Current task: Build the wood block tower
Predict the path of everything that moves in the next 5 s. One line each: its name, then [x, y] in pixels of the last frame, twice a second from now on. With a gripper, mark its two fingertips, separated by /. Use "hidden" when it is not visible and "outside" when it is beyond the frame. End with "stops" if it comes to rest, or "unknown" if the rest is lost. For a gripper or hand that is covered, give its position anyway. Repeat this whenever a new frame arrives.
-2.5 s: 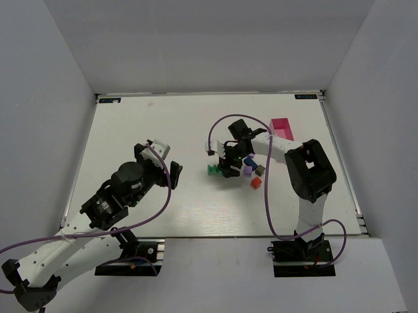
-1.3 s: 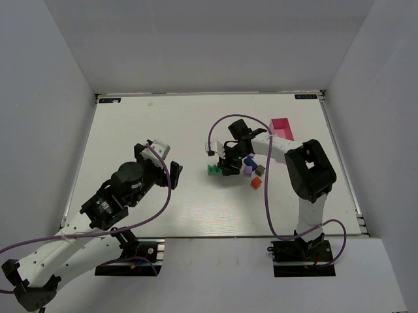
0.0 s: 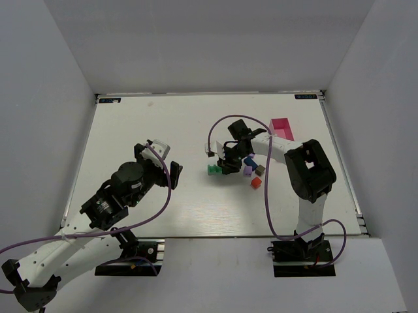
left gripper: [167, 162]/[182, 168] [167, 162]/[182, 168] [167, 162]/[182, 168] [167, 162]/[182, 167] [167, 161]/[182, 167] [183, 157]/[192, 162] [191, 157]/[201, 162] [183, 158]/[196, 164] stops
right gripper: [224, 166]/[225, 173] [224, 165]/[225, 175] [223, 165]/[225, 176] [223, 163]/[228, 178] [229, 159]/[234, 169] [245, 140]/[254, 152] [248, 163]/[256, 173] [247, 168]/[251, 177] [246, 166]/[251, 174] stops

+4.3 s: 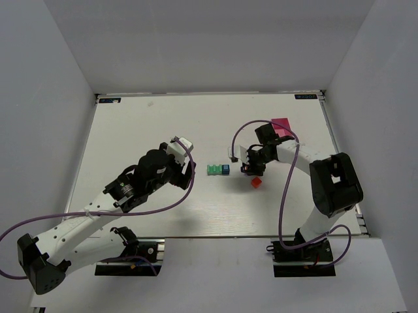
purple cube: [248, 171] [248, 171] [246, 168] [232, 162] [219, 162] hidden hidden [212, 166] stops
right gripper: [246, 166]/[250, 175] [246, 166]/[250, 174] [244, 164]/[248, 172] [230, 157]/[235, 165] [216, 157]/[221, 166] [210, 161]/[215, 169] [206, 162]/[213, 170] stops

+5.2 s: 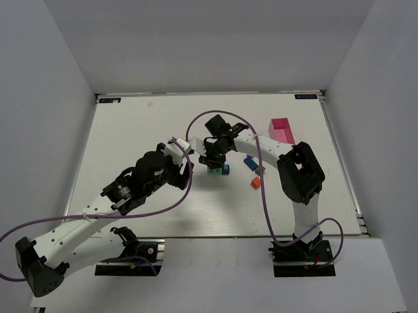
left gripper: [180, 158]/[193, 164] [180, 158]/[193, 164] [180, 158]/[193, 164] [180, 158]/[193, 164] [180, 158]/[193, 164] [180, 158]/[193, 164] [179, 158]/[192, 165] [180, 158]/[192, 165] [186, 157]/[196, 163] [193, 156]/[203, 162] [192, 156]/[203, 162]
right gripper: [206, 161]/[212, 168] [206, 161]/[212, 168] [206, 161]/[212, 168] [206, 161]/[212, 169] [205, 161]/[213, 170] [203, 162]/[214, 174] [210, 158]/[221, 168] [225, 153]/[236, 163] [244, 152]/[254, 162] [251, 158]/[263, 169] [252, 162]/[263, 174]

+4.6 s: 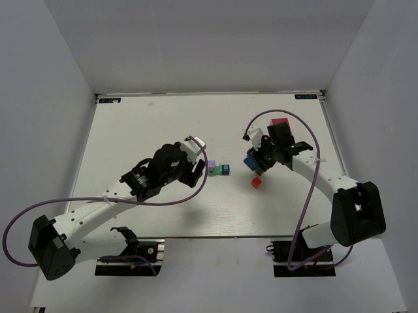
olive brown cube: [260, 170] [260, 170] [260, 170] [260, 170] [256, 167] [235, 161] [228, 164] [224, 165] stops
right gripper: [251, 159]/[263, 171] [252, 162]/[263, 174] [253, 165]/[264, 176] [254, 167]/[264, 176] [252, 163]/[261, 171] [233, 157]/[239, 164] [224, 159]/[231, 167] [219, 161]/[227, 168] stops

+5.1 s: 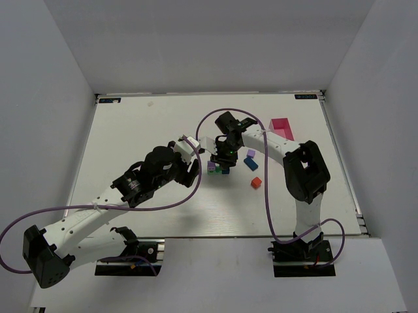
red cube: [256, 183] [256, 183] [256, 183] [256, 183] [256, 183] [256, 183] hidden [256, 183] [256, 183] [254, 181] [232, 155]
right gripper: [218, 161]/[226, 168] [218, 161]/[226, 168] [217, 162]/[227, 169] [216, 165]/[228, 174] [229, 164]/[241, 172] [248, 176]/[258, 187] [251, 181]/[257, 194] [252, 180]/[258, 192] [252, 179]/[257, 190] [252, 177]/[255, 186] [233, 150]/[236, 159]

